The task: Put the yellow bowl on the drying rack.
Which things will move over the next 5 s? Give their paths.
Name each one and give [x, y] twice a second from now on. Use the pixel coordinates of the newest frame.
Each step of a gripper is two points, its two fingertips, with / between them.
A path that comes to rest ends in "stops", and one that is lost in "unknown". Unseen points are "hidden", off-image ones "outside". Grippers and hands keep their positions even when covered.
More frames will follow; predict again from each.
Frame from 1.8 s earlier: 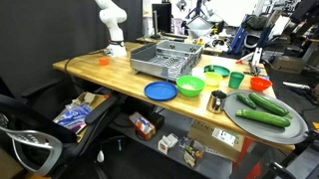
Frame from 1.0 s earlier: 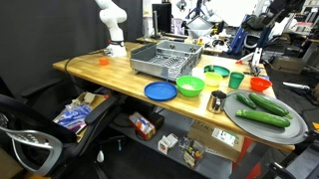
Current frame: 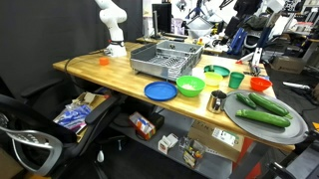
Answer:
yellow bowl: [213, 79] [213, 79] [213, 79] [213, 79] [213, 79] [213, 78] [214, 76] [214, 73] [202, 59] [183, 39] [170, 34]
gripper: [230, 38]/[224, 43] [230, 41]/[224, 47] [223, 62]/[219, 69] [216, 71]/[214, 79] [214, 74]/[212, 82] [213, 78]/[211, 84] [213, 80]/[212, 81] [212, 77]/[212, 78] [207, 57]/[207, 57] [185, 36]/[185, 37] [162, 31]/[161, 31]

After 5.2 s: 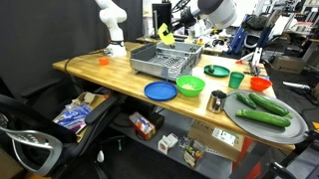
yellow bowl: [166, 34] [167, 52] [168, 59] [171, 67] stops
gripper: [165, 34]/[165, 34] [166, 52]/[166, 52] [167, 58]/[167, 58] [172, 56]/[169, 58] [177, 42]/[172, 48] [185, 35]/[182, 45] [205, 35]/[202, 46] [212, 49]/[208, 60] [219, 62]/[214, 71] stops

